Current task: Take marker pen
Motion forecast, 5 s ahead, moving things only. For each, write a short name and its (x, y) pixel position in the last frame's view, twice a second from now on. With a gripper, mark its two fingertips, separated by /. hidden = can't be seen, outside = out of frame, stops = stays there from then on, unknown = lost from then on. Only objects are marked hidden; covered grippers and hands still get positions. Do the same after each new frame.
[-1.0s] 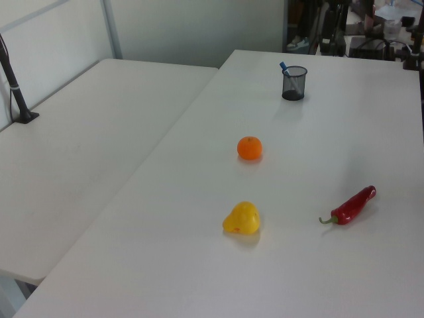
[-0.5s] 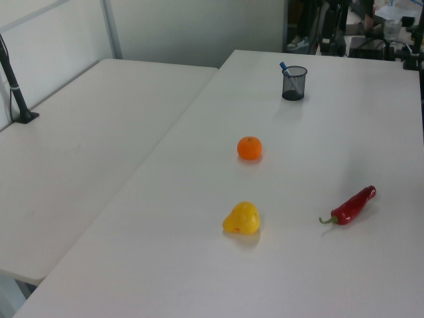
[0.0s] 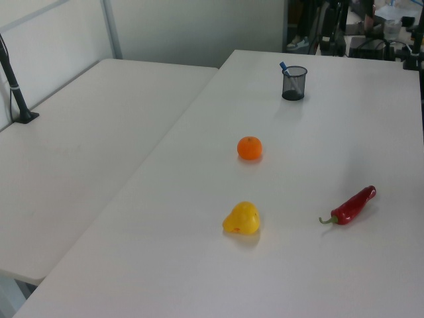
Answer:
blue and white marker pen: (291, 79) (291, 79) (291, 79) (291, 79) (291, 79) (291, 79) (291, 79) (291, 79) (291, 78) (291, 54) (293, 26)
gripper: (329, 39)/(324, 49) (330, 37)/(324, 48) (313, 28)/(305, 38) (304, 15)/(291, 25) (299, 27)/(285, 38) (293, 42)/(281, 52) (289, 56)/(279, 64) (284, 64)/(279, 68) (282, 64)/(280, 66) (283, 37)/(280, 39) (286, 6)/(283, 8)

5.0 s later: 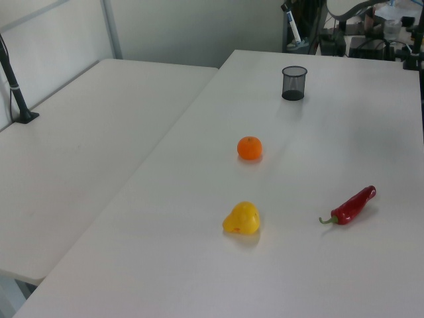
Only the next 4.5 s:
blue and white marker pen: (293, 25) (305, 32) (314, 52) (309, 93) (301, 128) (296, 156) (295, 164) (293, 168) stops
gripper: (286, 6)/(283, 8) (291, 8)/(288, 10) (297, 39)/(295, 41) (289, 81)/(287, 83) (280, 118)/(279, 121) (275, 149)/(274, 152) (275, 155)/(273, 159) (275, 141)/(268, 156) (292, 98)/(283, 111) (332, 55)/(323, 66)

